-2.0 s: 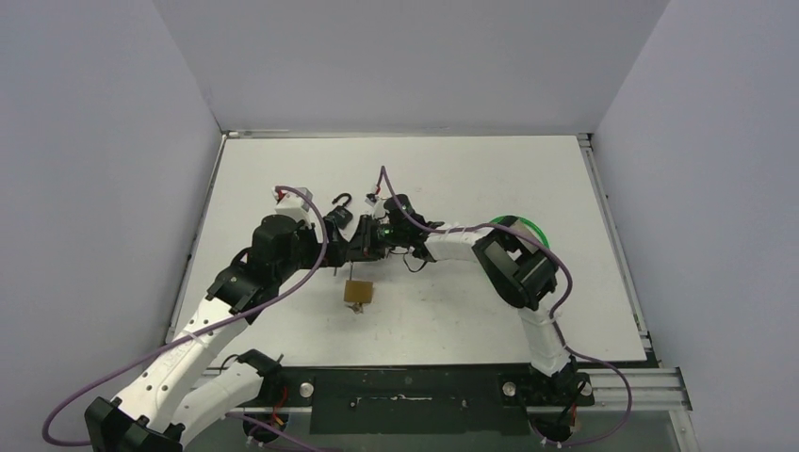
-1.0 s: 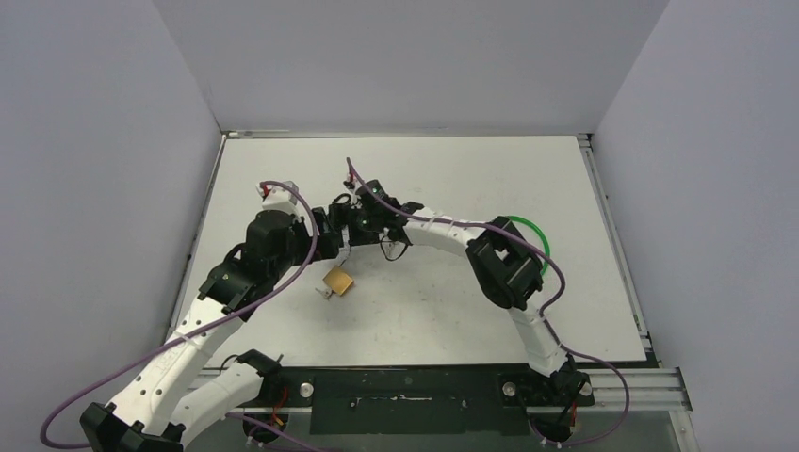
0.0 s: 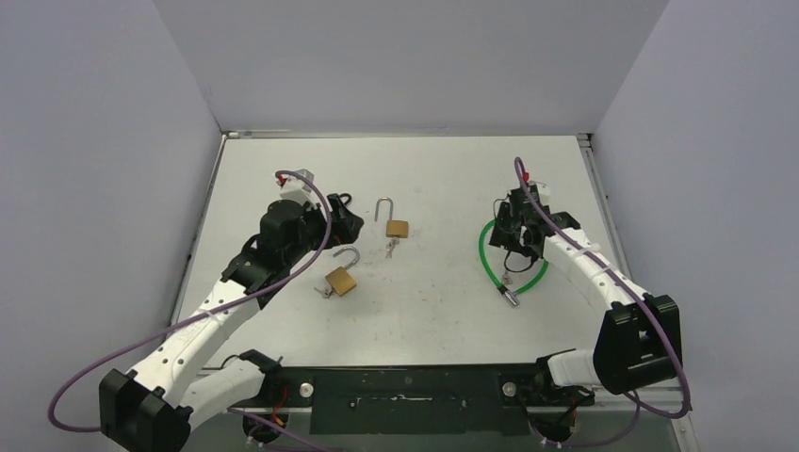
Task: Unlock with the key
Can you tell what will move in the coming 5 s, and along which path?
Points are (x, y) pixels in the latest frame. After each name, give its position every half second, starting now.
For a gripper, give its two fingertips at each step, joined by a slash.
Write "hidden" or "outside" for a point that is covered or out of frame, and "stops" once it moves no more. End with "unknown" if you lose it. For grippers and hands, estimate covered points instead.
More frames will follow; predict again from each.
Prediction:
robot's left gripper: (330, 224)/(361, 219) (343, 224)/(373, 219) (346, 224)/(375, 220) (347, 225)/(376, 221) (348, 225)/(377, 221) (355, 221)/(381, 215) stops
robot's right gripper: (496, 243)/(515, 248) (505, 275)/(514, 278) (502, 275)/(511, 278) (503, 274)/(508, 276) (508, 259)/(509, 260) (506, 251)/(516, 254) (502, 276)/(512, 280) (501, 274)/(509, 276) (500, 269)/(508, 271) (502, 269)/(507, 270) (495, 252)/(498, 252)

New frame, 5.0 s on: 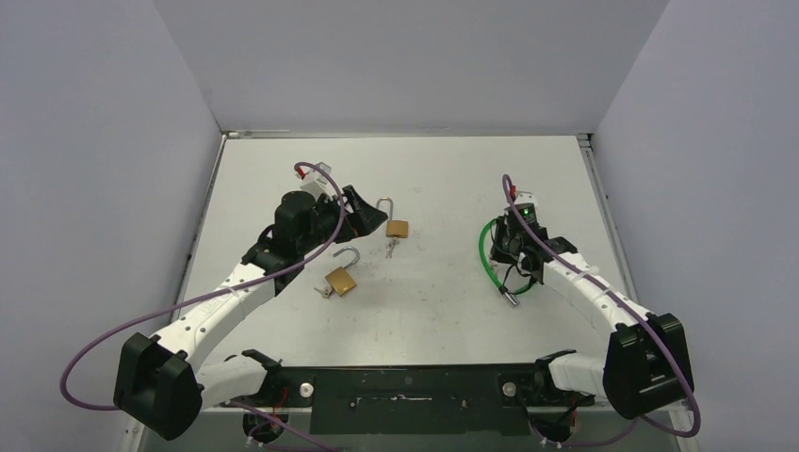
small silver keys on a ring: (497, 266) (497, 266) hidden hidden (488, 250) (474, 227) (439, 215) (436, 217) (436, 217) (436, 231) (428, 253)
robot's left gripper: (361, 221)/(386, 214) (363, 224)/(387, 217) (363, 225)/(387, 218) (363, 225)/(387, 218) (363, 225)/(387, 218) (377, 218)/(395, 207) (410, 217)/(425, 232) (430, 221)/(435, 229) (436, 222)/(436, 222) (435, 235)/(435, 235) (425, 259)/(425, 259)
robot's right gripper: (493, 251)/(496, 251) (496, 265)/(504, 266) (490, 262)/(499, 264) (491, 264)/(495, 265) (492, 256)/(492, 256) (477, 222)/(477, 222) (445, 205)/(445, 205) (440, 211)/(440, 211) (440, 212)/(440, 212) (435, 211)/(449, 217) (416, 245)/(417, 243)

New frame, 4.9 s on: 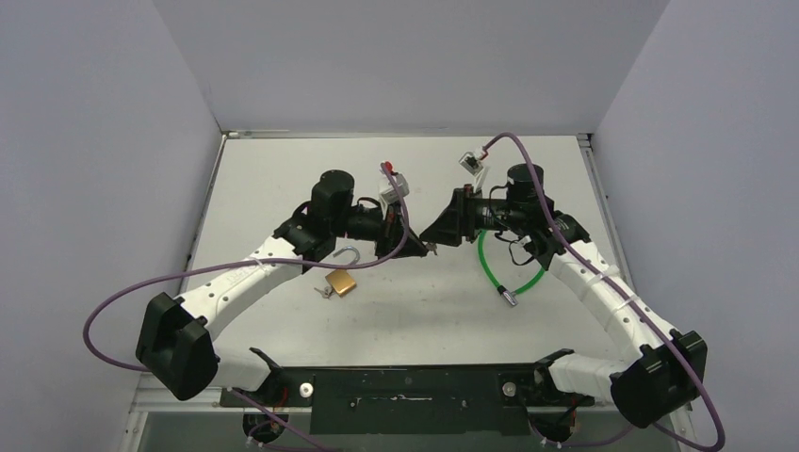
green cable lock: (514, 258) (514, 258) (514, 258) (514, 258) (514, 258) (514, 258) (514, 258) (514, 258) (514, 258) (511, 261) (474, 259)
small silver keys on a ring: (432, 248) (416, 267) (413, 276) (411, 280) (409, 284) (419, 255) (468, 219) hidden hidden hidden hidden
robot's left gripper: (428, 251)/(428, 251) (413, 270)/(413, 270) (407, 280)/(407, 280) (405, 280)/(405, 280) (404, 279)/(404, 279) (395, 241)/(401, 258) (389, 212)/(408, 216) (446, 241)/(468, 245) (479, 260)/(493, 262) (480, 257)/(484, 258) (445, 246)/(447, 247)
robot's right gripper: (421, 237)/(427, 232) (411, 261)/(414, 255) (409, 272)/(411, 268) (406, 276)/(408, 272) (405, 275)/(405, 275) (413, 256)/(413, 256) (462, 204)/(462, 204) (545, 228)/(545, 228) (559, 249)/(559, 249) stops

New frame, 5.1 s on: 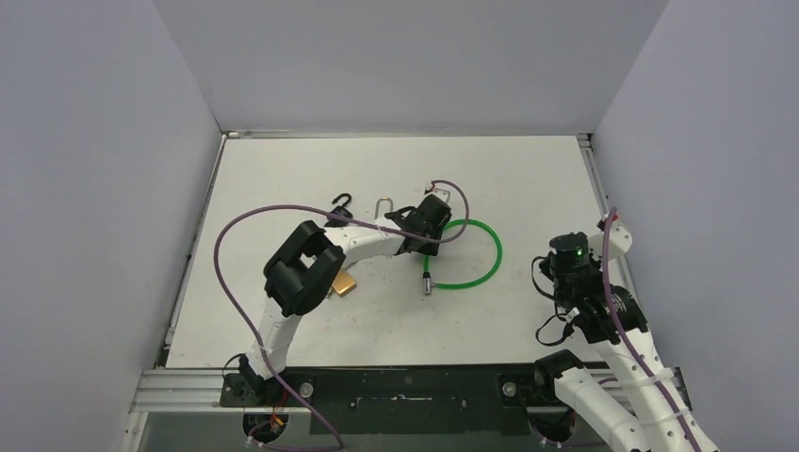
green cable lock: (461, 257) (454, 255) (439, 247) (421, 234) (401, 217) (410, 225) (437, 245) (443, 254) (431, 250) (434, 252) (443, 253)
robot's left gripper: (427, 246)/(434, 248) (417, 256)/(426, 259) (418, 253)/(418, 254) (389, 215)/(390, 216) (370, 213)/(371, 213) (386, 221)/(386, 222) (416, 240)/(417, 240) (416, 245)/(417, 246) (407, 241)/(408, 242) (405, 243)/(406, 244) (420, 239)/(421, 239)
robot's right gripper: (552, 253)/(552, 253) (542, 251)/(542, 251) (539, 251)/(539, 251) (538, 250)/(538, 250) (537, 250)/(537, 250) (538, 250)/(538, 250) (538, 250)/(538, 250) (507, 255)/(507, 255) (466, 275)/(466, 275) (458, 274)/(458, 274) (453, 277)/(453, 277)

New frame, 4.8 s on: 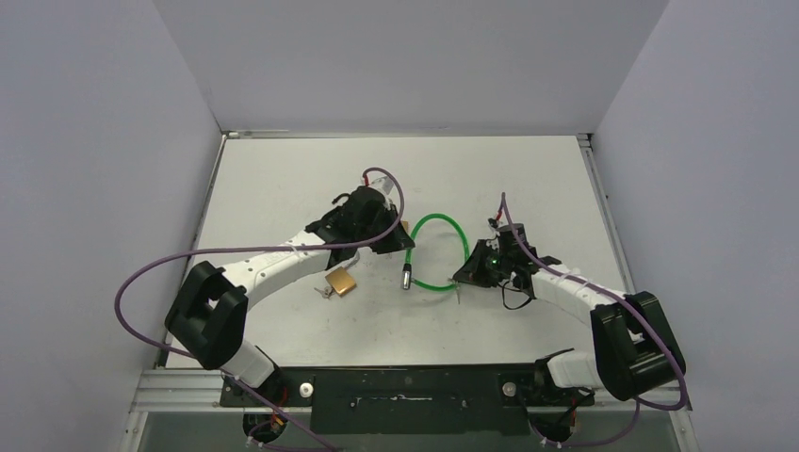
green cable lock: (436, 253) (445, 252) (427, 241) (393, 272) (378, 291) (379, 290) (381, 288) (383, 283) (379, 258) (375, 240) (391, 250)
small silver keys on a ring: (456, 286) (452, 269) (470, 248) (487, 247) (495, 252) (494, 254) (492, 255) (491, 253) (490, 252) (493, 251) (503, 255)
robot's left gripper: (412, 244)/(413, 244) (429, 232)/(430, 232) (411, 223)/(411, 223) (435, 247)/(435, 247) (385, 248)/(405, 249) (340, 301)/(360, 298) (353, 301)/(364, 296) (358, 301)/(358, 301) (354, 244)/(355, 243) (354, 245)/(356, 245) (379, 250)/(380, 251)
robot's right gripper: (455, 278)/(455, 278) (454, 271)/(454, 271) (470, 229)/(470, 229) (493, 238)/(493, 238) (501, 244)/(501, 244) (496, 247)/(496, 247) (496, 247)/(496, 247) (494, 246)/(494, 246) (494, 244)/(494, 244) (495, 243)/(495, 243) (507, 245)/(507, 245)

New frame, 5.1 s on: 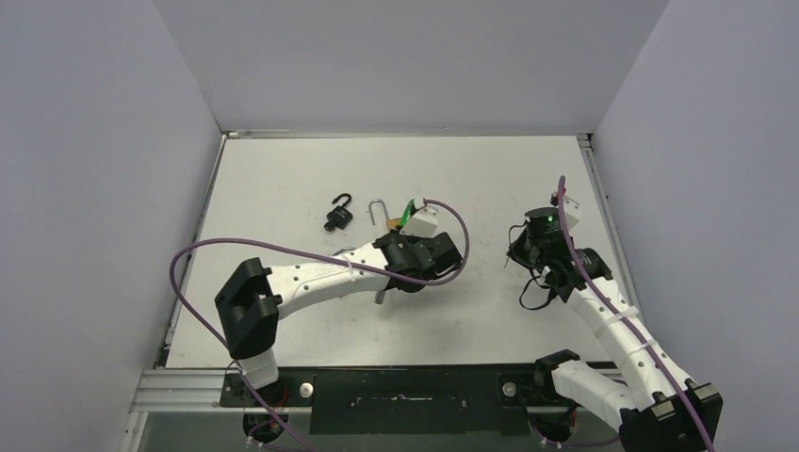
green cable lock: (399, 251) (427, 261) (438, 271) (438, 273) (439, 273) (446, 263) (443, 219) (442, 192) (443, 193) (435, 199) (436, 199)
small silver keys on a ring: (507, 258) (522, 265) hidden hidden hidden hidden (521, 221) (499, 222) (479, 225) stops
robot's left gripper: (390, 257)/(391, 257) (436, 280)/(438, 281) (462, 285)/(475, 291) (451, 283)/(465, 292) (451, 292)/(460, 301) (465, 291)/(465, 291) (476, 213)/(476, 213) (462, 179)/(462, 179) (464, 174)/(464, 174) (459, 179)/(460, 178) (458, 177)/(458, 177)
robot's right gripper: (513, 247)/(513, 247) (532, 252)/(532, 252) (547, 257)/(547, 257) (547, 257)/(547, 257) (547, 254)/(547, 254) (553, 243)/(553, 243) (547, 212)/(547, 212) (497, 210)/(497, 210) (486, 215)/(486, 215) (479, 223)/(479, 223) (478, 219)/(478, 219)

